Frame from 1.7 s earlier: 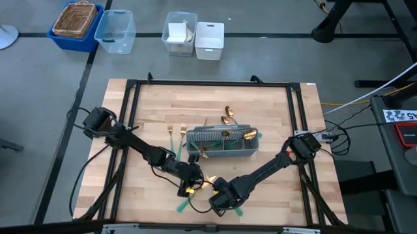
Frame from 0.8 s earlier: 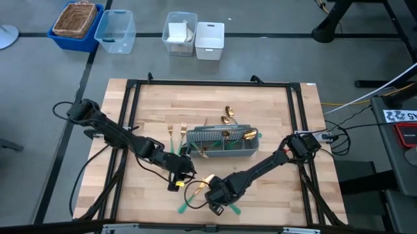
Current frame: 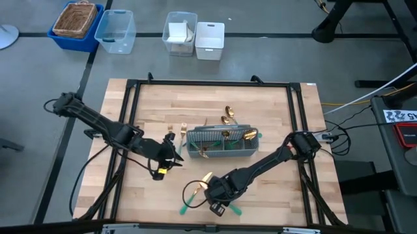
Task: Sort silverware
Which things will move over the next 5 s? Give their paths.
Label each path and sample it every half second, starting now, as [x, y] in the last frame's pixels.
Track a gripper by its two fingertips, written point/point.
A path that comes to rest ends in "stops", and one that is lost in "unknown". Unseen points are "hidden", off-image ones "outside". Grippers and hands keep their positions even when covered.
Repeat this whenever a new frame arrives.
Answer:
gold knife with green handle: [222, 196] [214, 195] [203, 171] [190, 143] [184, 130] [187, 135] [191, 141] [195, 146] [198, 148] stops
robot's left gripper: [184, 161]/[183, 165] [181, 159]/[180, 163] [173, 146]/[172, 150] [171, 139]/[170, 143] [175, 126]/[175, 130] [186, 127]/[187, 131] [187, 129]/[188, 133] [187, 132]/[188, 136] [187, 153]/[188, 156] [196, 184]/[196, 188] [194, 192]/[195, 196]
robot's right gripper: [222, 200]/[223, 199] [216, 198]/[217, 197] [200, 178]/[201, 177] [190, 147]/[190, 146] [189, 133]/[190, 131] [189, 136]/[190, 134] [191, 138]/[191, 137] [192, 137]/[192, 135] [202, 135]/[203, 133] [234, 153]/[234, 151] [249, 178]/[248, 176]

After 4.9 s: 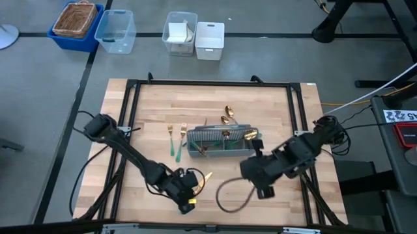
robot's right gripper: [245, 173]/[245, 171] [259, 187]/[258, 185] stops

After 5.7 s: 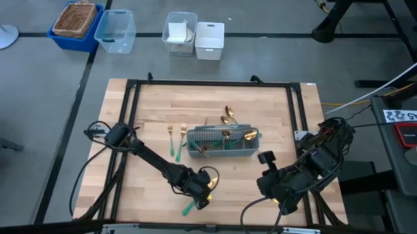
gold knife with green handle: [200, 196] [199, 195] [197, 194] [194, 192] [186, 187] [180, 183] [180, 183] [181, 183] [181, 184] [182, 184] [190, 187]
robot's left gripper: [200, 190]/[203, 195] [201, 196]/[204, 201] [199, 197]/[202, 203] [192, 191]/[194, 196] [182, 184]/[185, 189] [178, 182]/[182, 186] [178, 181]/[182, 185] [180, 180]/[183, 184] [181, 183]/[182, 185] [182, 183]/[183, 184] [192, 187]/[192, 187]
robot's right gripper: [259, 187]/[258, 185] [259, 187]/[258, 185] [259, 187]/[259, 185] [270, 163]/[269, 161] [275, 139]/[275, 137] [273, 144]/[273, 142] [265, 159]/[264, 157] [264, 161]/[264, 159] stops

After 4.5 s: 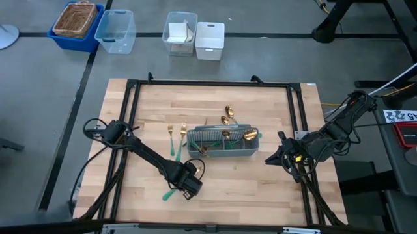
gold knife with green handle: [182, 184] [190, 187] [191, 188] [191, 188] [191, 188] [188, 187] [188, 188] [197, 192] [211, 192] [220, 188] [223, 187]
robot's left gripper: [182, 183]/[183, 184] [192, 187]/[192, 187] [192, 187]/[192, 187] [190, 188]/[191, 191] [190, 186]/[191, 189] [182, 186]/[183, 187] [186, 188]/[186, 189] [196, 192]/[197, 193] [209, 193]/[209, 194] [226, 183]/[226, 184] [227, 189]/[227, 189]
robot's right gripper: [265, 164]/[265, 162] [265, 164]/[265, 162] [265, 164]/[265, 162] [263, 167]/[263, 165] [263, 168]/[262, 167] [263, 168]/[262, 167] [263, 168]/[262, 167] [263, 168]/[262, 167] [263, 168]/[262, 167] [263, 169]/[262, 167] [260, 174]/[259, 172]

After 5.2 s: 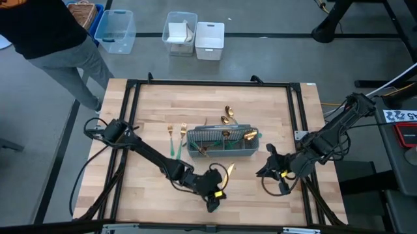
gold knife with green handle: [223, 187] [223, 186] [221, 187] [197, 182] [185, 185] [183, 188] [183, 187] [183, 187] [184, 188] [186, 187] [189, 186]
robot's left gripper: [226, 196]/[226, 197] [224, 200]/[225, 202] [215, 198]/[216, 200] [188, 191]/[189, 193] [177, 185]/[179, 187] [181, 183]/[181, 187] [183, 181]/[182, 187] [183, 187]/[183, 188] [184, 187]/[184, 188] [192, 187]/[192, 187] [193, 187]/[193, 187]

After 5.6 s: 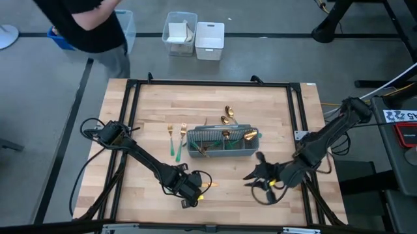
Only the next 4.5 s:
gold knife with green handle: [192, 185] [192, 186] [193, 186] [195, 187] [196, 185] [200, 184] stops
robot's left gripper: [191, 185]/[192, 189] [190, 187]/[191, 190] [191, 187]/[191, 189] [195, 184]/[196, 185] [197, 182]/[197, 183] [200, 182]/[200, 183] stops
robot's right gripper: [245, 185]/[244, 180] [222, 182]/[222, 177] [220, 182]/[220, 177] [220, 183]/[221, 178] [220, 183]/[221, 178] [220, 183]/[221, 178] [222, 188]/[222, 183] [218, 192]/[217, 187] [225, 182]/[225, 177] [232, 184]/[233, 180]

